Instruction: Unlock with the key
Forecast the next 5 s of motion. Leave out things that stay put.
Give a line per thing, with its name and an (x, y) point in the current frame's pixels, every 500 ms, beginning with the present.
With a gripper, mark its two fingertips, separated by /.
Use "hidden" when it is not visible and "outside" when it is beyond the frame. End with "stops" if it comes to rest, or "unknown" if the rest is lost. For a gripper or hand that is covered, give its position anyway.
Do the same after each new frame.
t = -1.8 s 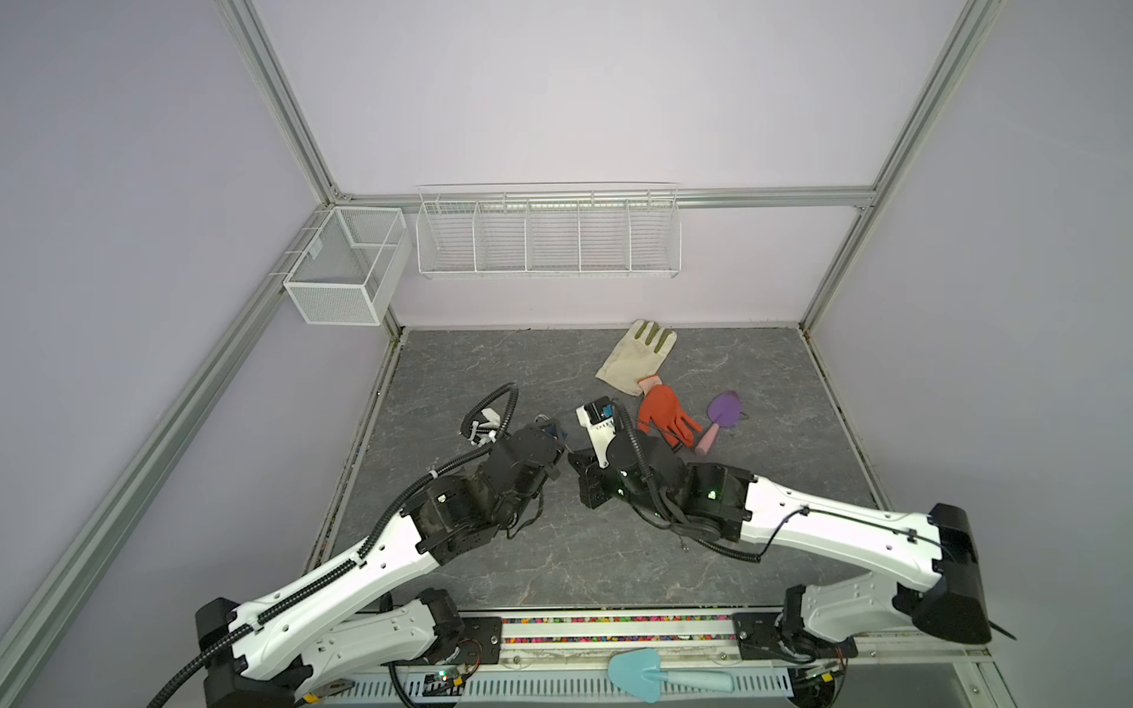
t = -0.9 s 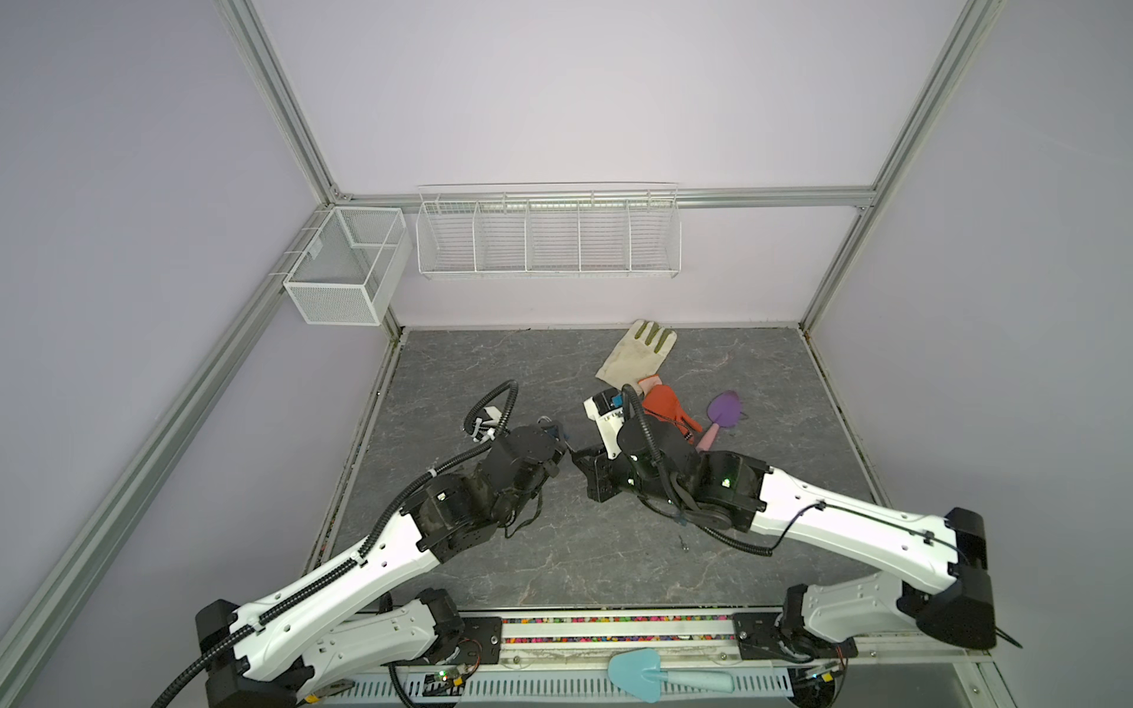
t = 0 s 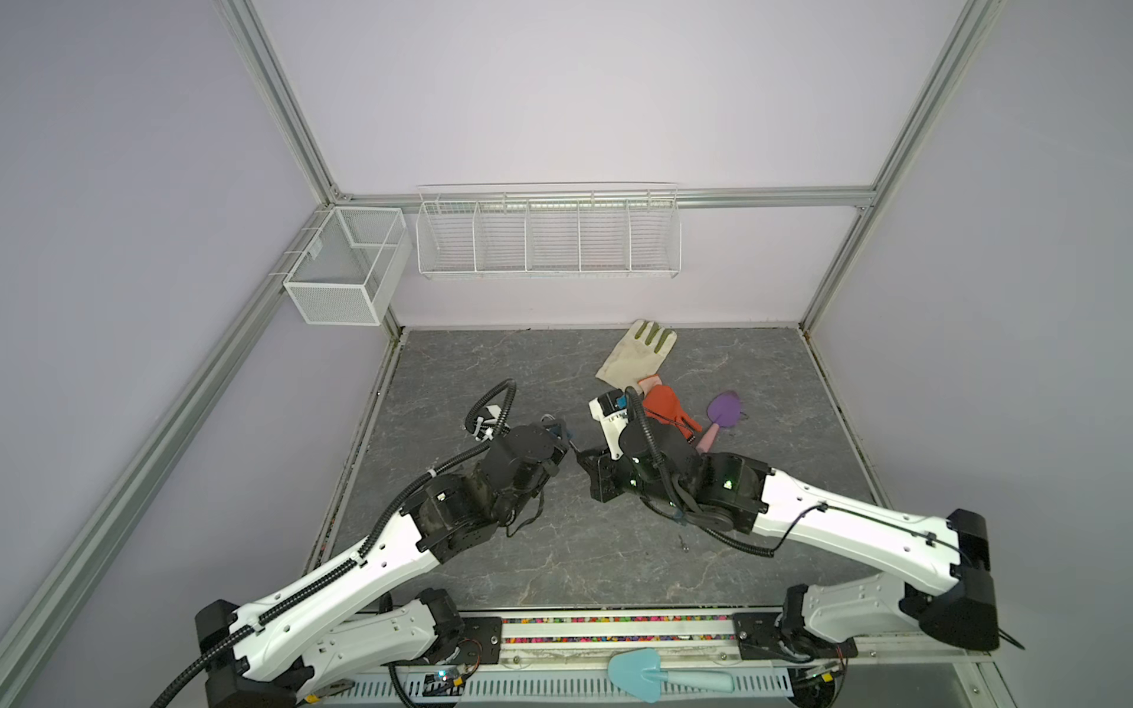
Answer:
large blue padlock: (552, 427) (556, 425) (558, 425) (559, 425) (558, 424) (556, 422) (550, 419) (553, 414) (557, 410) (565, 417) (579, 441)
robot's left gripper: (552, 439)/(561, 424) (553, 435)/(561, 421) (551, 436)/(560, 422) (560, 439)/(569, 425) (560, 437)/(569, 424) (559, 429)/(566, 417) (551, 424)/(558, 412) (553, 422)/(560, 412) (564, 417)/(574, 406) (550, 417)/(563, 409) (574, 440)/(591, 442)
robot's right gripper: (578, 457)/(579, 457) (575, 452)/(576, 451) (571, 451)/(572, 451) (574, 448)/(575, 448) (571, 448)/(573, 448) (570, 441)/(571, 441) (561, 438)/(562, 438) (565, 436)/(566, 436) (587, 427)/(600, 426) (624, 437)/(661, 429) (653, 445)/(700, 432)

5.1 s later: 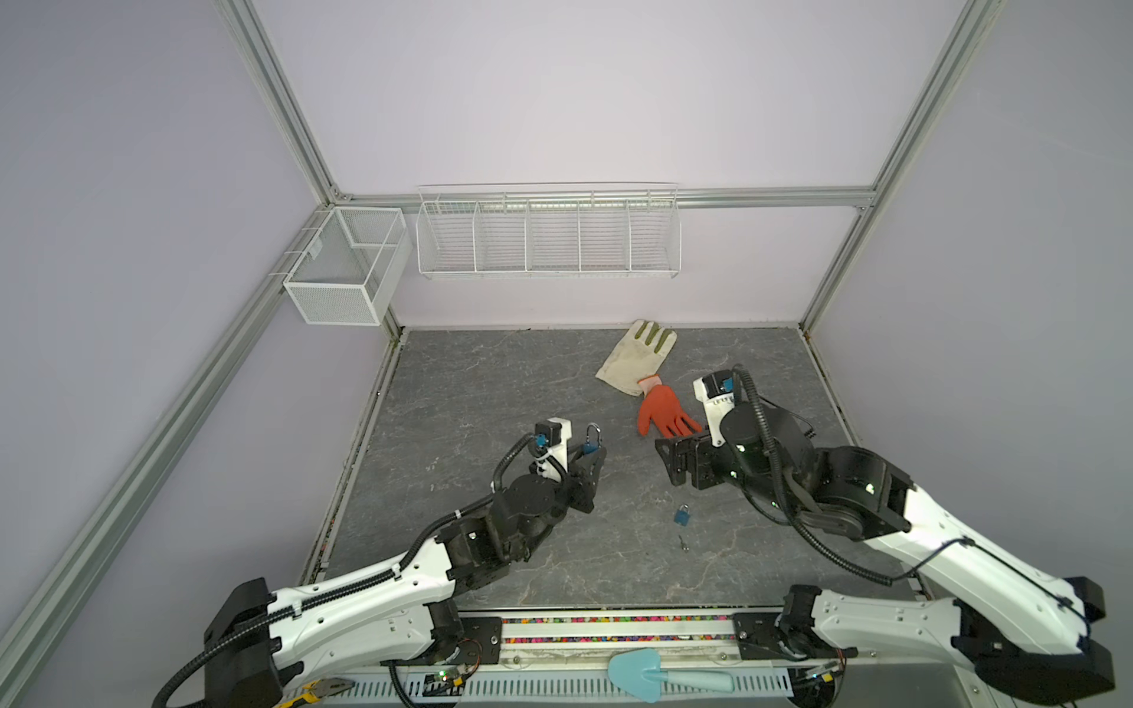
large blue padlock: (591, 444) (627, 463) (628, 467) (627, 467) (621, 469) (618, 471) (620, 474) (607, 467) (594, 460) (597, 470) hidden
robot's left gripper: (585, 445)/(602, 449) (621, 458)/(639, 469) (626, 460)/(643, 471) (622, 460)/(640, 470) (613, 465)/(631, 476) (614, 465)/(631, 477) (615, 468)/(632, 480) (609, 465)/(626, 477) (583, 455)/(601, 460) (572, 466)/(589, 467) (579, 478)/(594, 479)
robot's right gripper: (657, 443)/(705, 430) (639, 448)/(689, 435) (624, 441)/(675, 429) (628, 437)/(680, 424) (643, 438)/(696, 422) (647, 439)/(696, 417) (636, 447)/(681, 422) (645, 455)/(690, 431) (671, 461)/(717, 445) (675, 477)/(721, 469) (687, 481)/(733, 478)

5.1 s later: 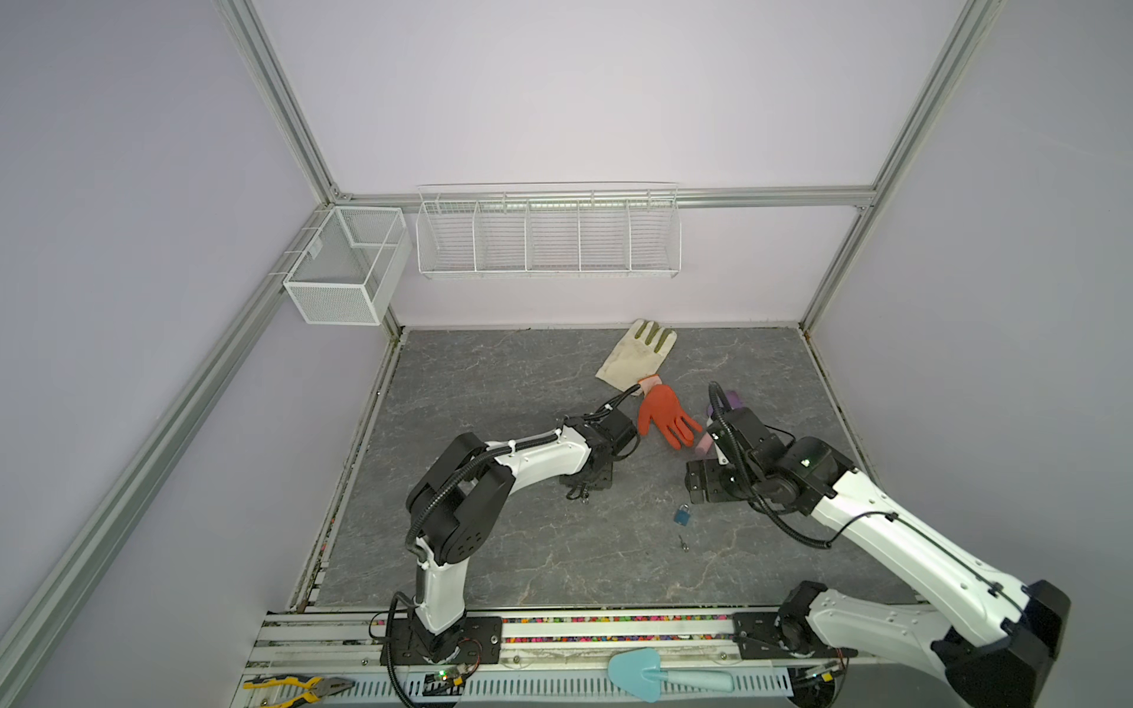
small silver key: (683, 543) (683, 543) (683, 543) hidden hidden hidden hidden (678, 501) (674, 475) (668, 459) (664, 453)
robot's left gripper: (578, 479)/(593, 480) (572, 479)/(595, 481) (582, 474)/(609, 474) (585, 472)/(611, 470) (588, 472)/(614, 469) (589, 471)/(615, 469) (596, 471)/(621, 466) (614, 462)/(634, 450) (627, 453)/(641, 439) (648, 460)/(659, 448) (658, 453)/(664, 446)
robot's right gripper: (687, 482)/(734, 479) (682, 488)/(729, 484) (676, 534)/(711, 530) (682, 547)/(698, 546) (680, 548)/(689, 547) (683, 547)/(686, 547) (685, 538)/(687, 538) (685, 504)/(687, 504) (681, 471)/(683, 471) (674, 457)/(675, 457) (668, 455)/(669, 455)

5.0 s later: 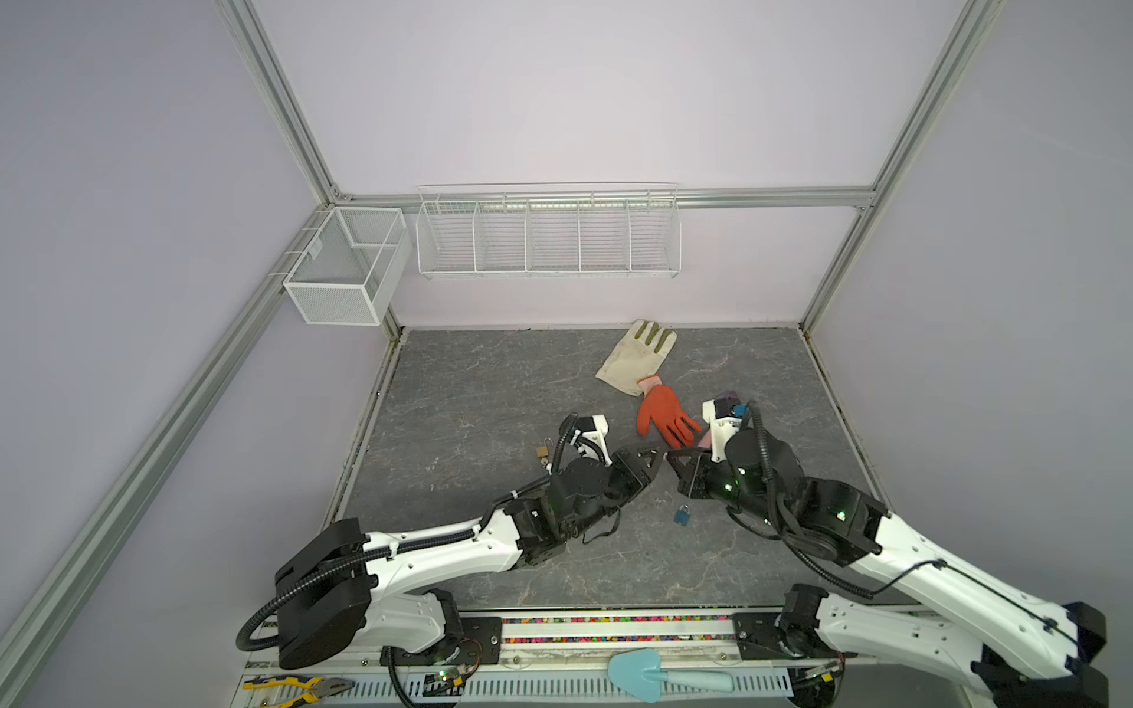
small silver key: (664, 453) (662, 453) (659, 448) (660, 440) (663, 435) (665, 433) (667, 432) (673, 432) (683, 436) (693, 441) hidden
robot's left gripper: (658, 453)/(665, 446) (659, 448)/(660, 447) (653, 438)/(654, 437) (657, 426)/(658, 426) (667, 426)/(668, 427) (668, 424)/(669, 425) (670, 421)/(672, 422) (672, 422)/(673, 422) (671, 421)/(675, 422) (652, 418)/(666, 421) (662, 455)/(689, 459)
robot's right gripper: (668, 455)/(669, 455) (667, 456)/(668, 456) (660, 455)/(678, 455) (667, 462)/(680, 454) (668, 450)/(674, 446) (666, 443)/(669, 442) (665, 438)/(666, 437) (666, 437)/(667, 437) (668, 436)/(668, 436) (688, 444)/(688, 444) (721, 485)/(722, 486)

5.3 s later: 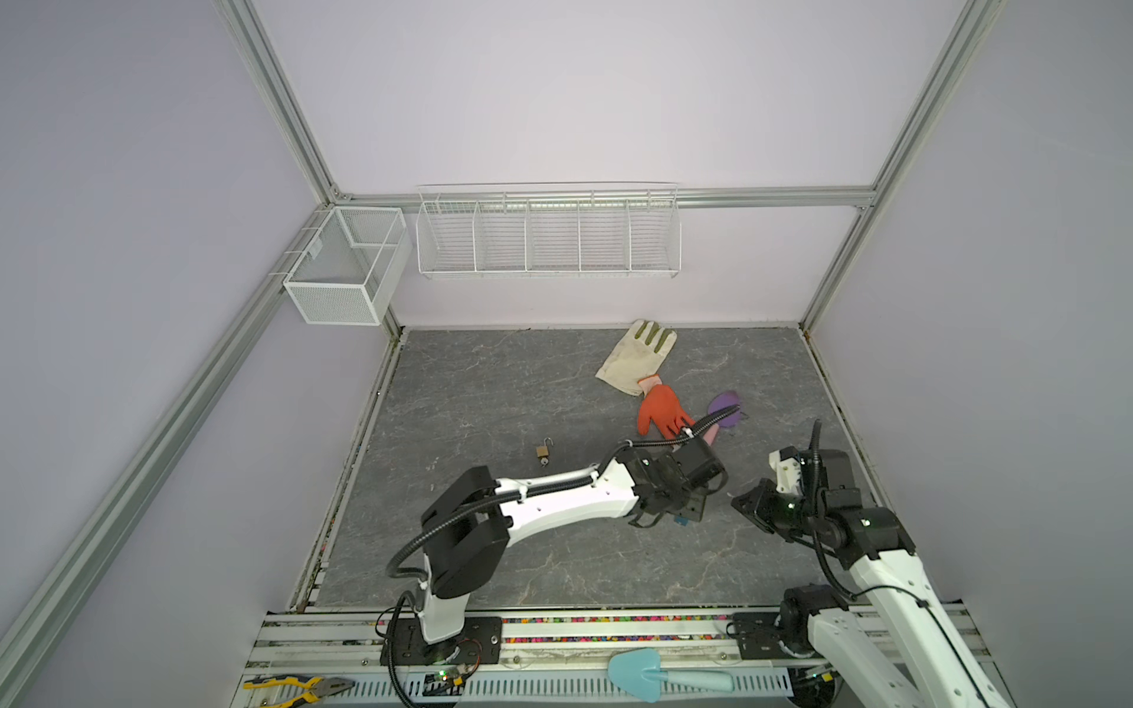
robot's left gripper: (674, 494)/(702, 503) (671, 512)/(696, 525) (675, 511)/(692, 520) (678, 512)/(691, 519) (669, 511)/(679, 515) (654, 468)/(665, 467) (635, 437)/(643, 431) (630, 431)/(637, 424) stops
robot's right gripper: (733, 503)/(734, 504) (738, 511)/(739, 511) (739, 512)/(740, 513) (738, 512)/(739, 513) (740, 509)/(741, 509) (724, 496)/(726, 497) (683, 480)/(684, 479) (661, 464)/(662, 463) (653, 450)/(654, 450) stops

